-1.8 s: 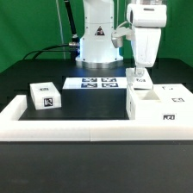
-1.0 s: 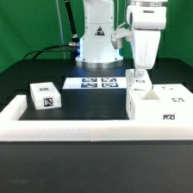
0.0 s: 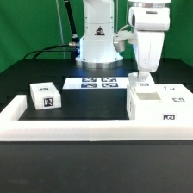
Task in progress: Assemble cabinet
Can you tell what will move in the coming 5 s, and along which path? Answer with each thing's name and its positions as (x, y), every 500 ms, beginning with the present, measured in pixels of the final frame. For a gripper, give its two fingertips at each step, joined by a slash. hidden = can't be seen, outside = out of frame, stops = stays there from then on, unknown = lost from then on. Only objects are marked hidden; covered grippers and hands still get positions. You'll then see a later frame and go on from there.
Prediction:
white cabinet door with handle: (142, 82) (144, 85) (145, 87) (147, 90) (149, 94) stops
gripper: (142, 79)/(141, 78) (143, 83)/(142, 82) (143, 85)/(143, 84) (146, 89)/(145, 88) (149, 94)/(148, 92) (148, 94)/(148, 92) (143, 91)/(141, 85) (130, 78)/(135, 71) (138, 79)/(146, 73) (128, 80)/(152, 75) (128, 80)/(160, 77)

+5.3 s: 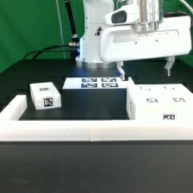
white cabinet door with handle: (148, 95) (148, 95) (148, 95) (148, 95) (148, 95) (146, 93) (144, 92) (143, 88) (142, 85) (141, 83) (143, 82)
white cabinet body: (162, 103) (162, 103) (162, 103) (162, 103) (162, 103) (159, 102) (157, 101) (155, 97) (155, 93) (154, 89) (156, 86)
gripper: (129, 81)/(163, 77) (131, 92)/(166, 90) (133, 94)/(167, 92) (136, 103)/(170, 100) (137, 104)/(170, 101) (137, 104)/(153, 103) (145, 104)/(146, 104) (145, 89)/(145, 89) (145, 68)/(145, 68) (145, 68)/(145, 68) (149, 57)/(149, 57)

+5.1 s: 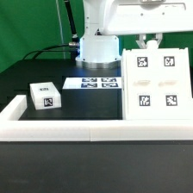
white cabinet door with handle: (144, 82) (144, 82) (149, 93) (150, 95) stops
white cabinet body: (156, 86) (156, 86) (161, 91) stops
gripper: (149, 57)/(149, 57) (149, 54)/(149, 54) (153, 48)/(153, 48) (146, 48)/(159, 48) (123, 52)/(156, 50) (69, 62)/(103, 60) (68, 63)/(103, 61) (34, 79)/(68, 75) (34, 90)/(66, 85) (28, 92)/(60, 87) (27, 96)/(59, 91)

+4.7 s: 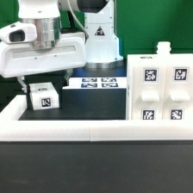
white cabinet top block: (44, 96) (44, 96) (47, 93) (58, 82) (93, 53) (122, 39) (143, 34) (165, 30) (167, 34) (167, 38) (167, 41)
gripper: (28, 92)/(61, 87) (27, 98)/(59, 94) (32, 98)/(54, 95) (46, 82)/(68, 80) (83, 50)/(107, 48) (124, 31)/(152, 30) (126, 31)/(154, 30) (149, 33)/(178, 31) (151, 37)/(179, 35) (150, 47)/(177, 44) (151, 47)/(179, 45)

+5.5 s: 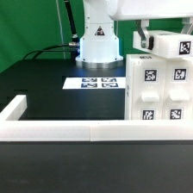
white cabinet door with handle: (149, 95) (150, 95) (150, 95) (153, 95) (156, 95) stops
white cabinet body: (161, 91) (162, 91) (163, 91) (165, 92) stops
gripper: (151, 47)/(179, 45) (150, 47)/(181, 46) (149, 47)/(182, 46) (155, 46)/(182, 47) (161, 47)/(177, 49) (163, 47)/(179, 49) (164, 30)/(188, 29) (160, 30)/outside (155, 32)/outside (154, 32)/outside (162, 32)/(187, 30)

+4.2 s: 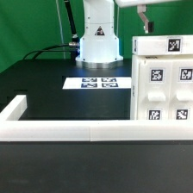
gripper: (154, 32)/outside (154, 33)/outside (166, 32)/(183, 32) (169, 34)/(170, 34) (170, 44)/(166, 42) (168, 45)/(166, 43) (162, 45)/(170, 44) (153, 45)/(176, 44) (152, 45)/(183, 45) (153, 45)/(187, 45) (158, 46)/(186, 44)

